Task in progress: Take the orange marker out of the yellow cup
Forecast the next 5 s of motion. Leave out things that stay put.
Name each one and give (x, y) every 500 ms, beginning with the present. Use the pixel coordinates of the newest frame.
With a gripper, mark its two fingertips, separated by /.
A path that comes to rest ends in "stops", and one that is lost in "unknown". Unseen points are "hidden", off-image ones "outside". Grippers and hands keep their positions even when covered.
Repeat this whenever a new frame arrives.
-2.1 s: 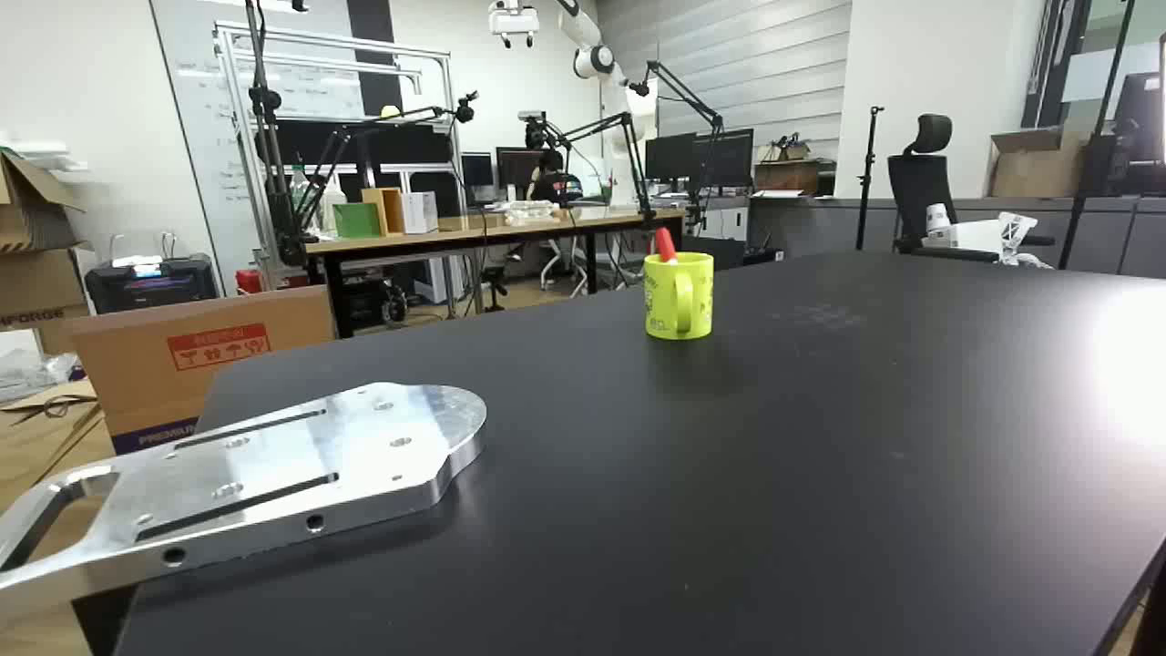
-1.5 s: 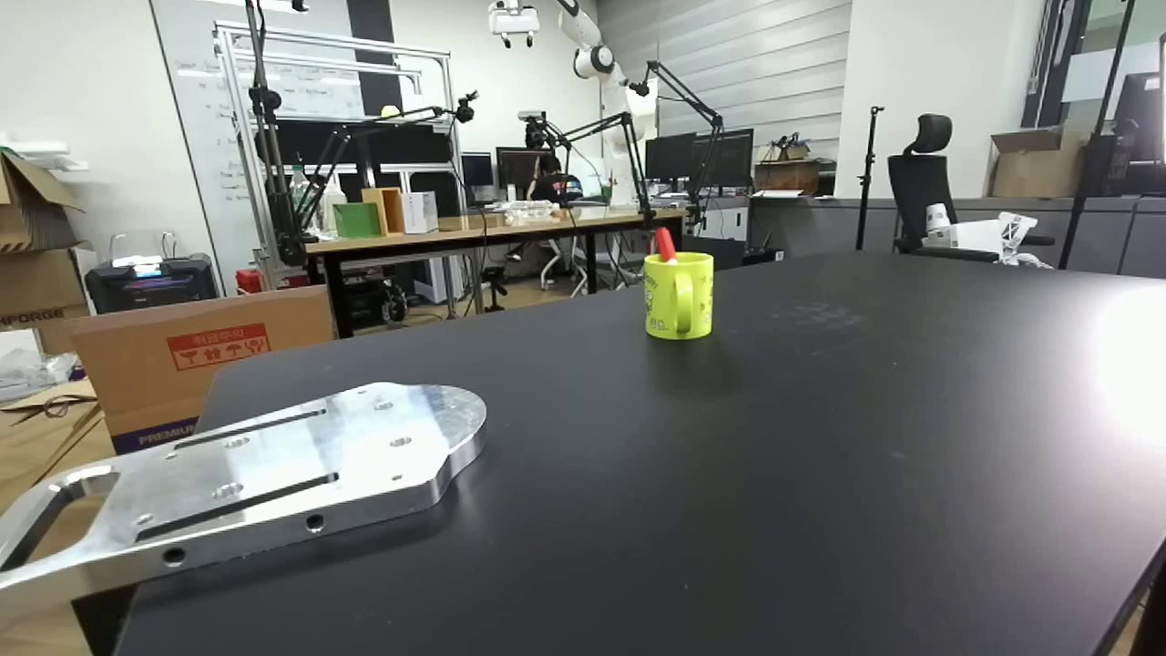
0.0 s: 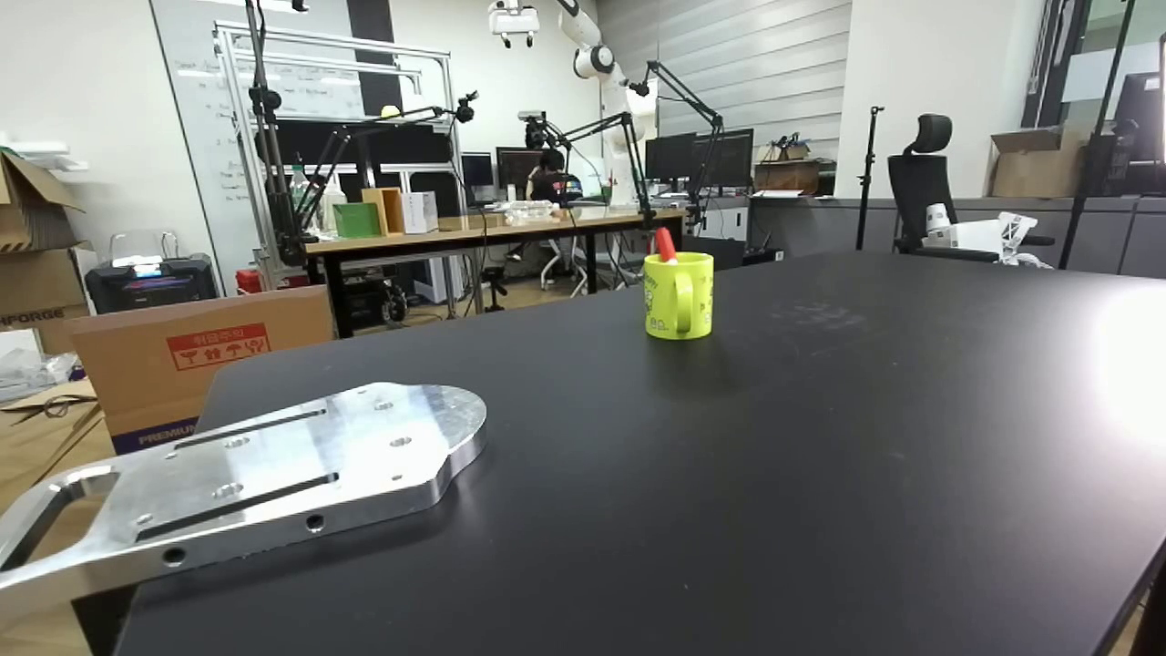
gripper: outside outside outside outside outside outside (794, 7)/outside (789, 12)/outside (727, 106)/(702, 79) (689, 178)/(658, 157) (696, 217)/(661, 200)

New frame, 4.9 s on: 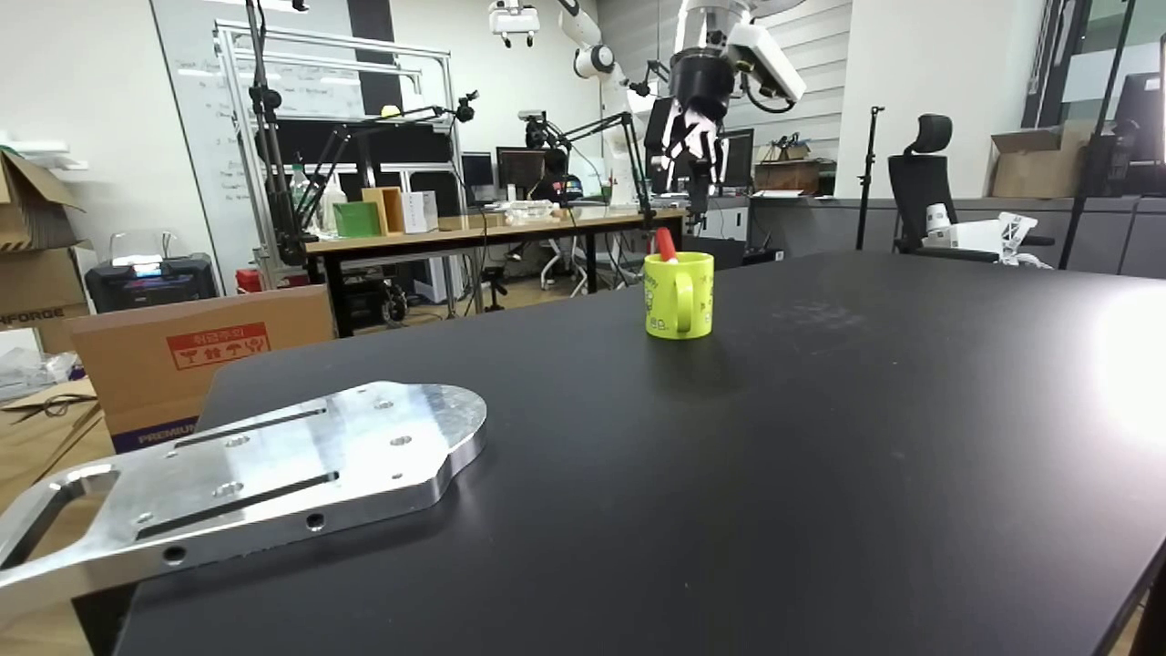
gripper: (697, 212)/(661, 195) (698, 223)/(662, 206) (698, 233)/(663, 217) (686, 236)/(652, 223) (681, 245)/(656, 236) (673, 246)/(665, 244) (666, 231)/(666, 231) (669, 168)/(663, 164) (685, 180)/(662, 167) (683, 215)/(651, 201) (676, 229)/(646, 217)

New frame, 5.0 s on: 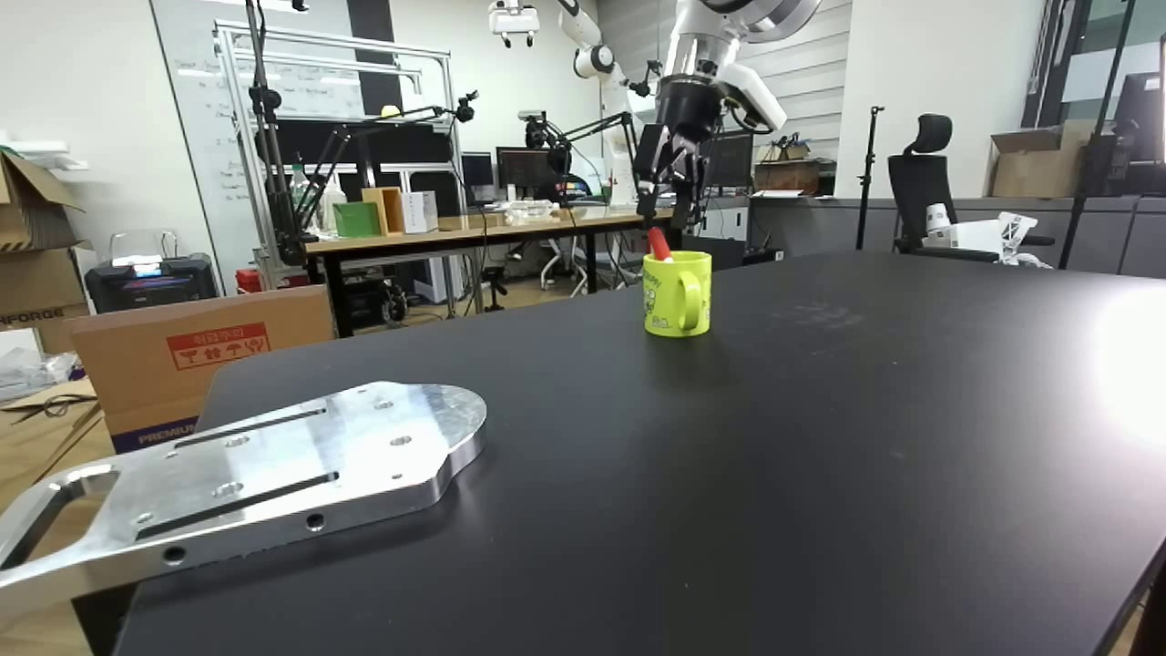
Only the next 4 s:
orange marker: (674, 277) (674, 277) (675, 246) (677, 208) (692, 174) (797, 167) (890, 200) (950, 265) (980, 301)
gripper: (676, 229)/(646, 217) (672, 242)/(647, 234) (659, 251)/(649, 249) (654, 235)/(647, 232) (661, 135)/(654, 131) (754, 115)/(747, 112) (858, 188)/(851, 187) (907, 258)/(900, 257) (940, 296)/(933, 296)

